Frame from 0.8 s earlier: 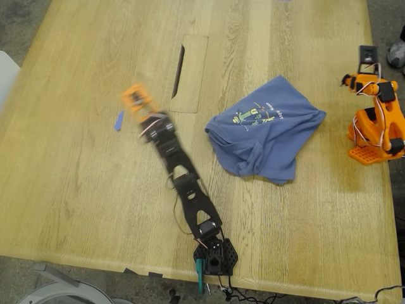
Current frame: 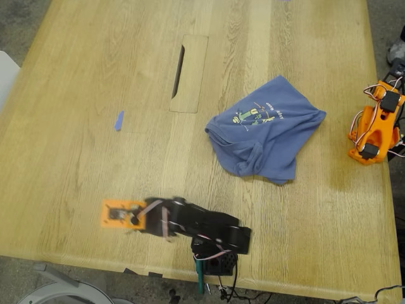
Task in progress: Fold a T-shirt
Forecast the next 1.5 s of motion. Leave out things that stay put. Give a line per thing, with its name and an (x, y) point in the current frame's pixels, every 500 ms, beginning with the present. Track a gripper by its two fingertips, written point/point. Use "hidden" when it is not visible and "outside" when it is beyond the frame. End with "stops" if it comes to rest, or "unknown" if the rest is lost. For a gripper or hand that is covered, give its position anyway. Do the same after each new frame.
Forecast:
left gripper: (126, 232)/(128, 228) (133, 249)/(134, 244) (139, 254)/(139, 250) (149, 257)/(148, 252)
right gripper: (378, 94)/(375, 91) (384, 99)/(381, 96) (385, 100)/(382, 97) (386, 102)/(383, 99)

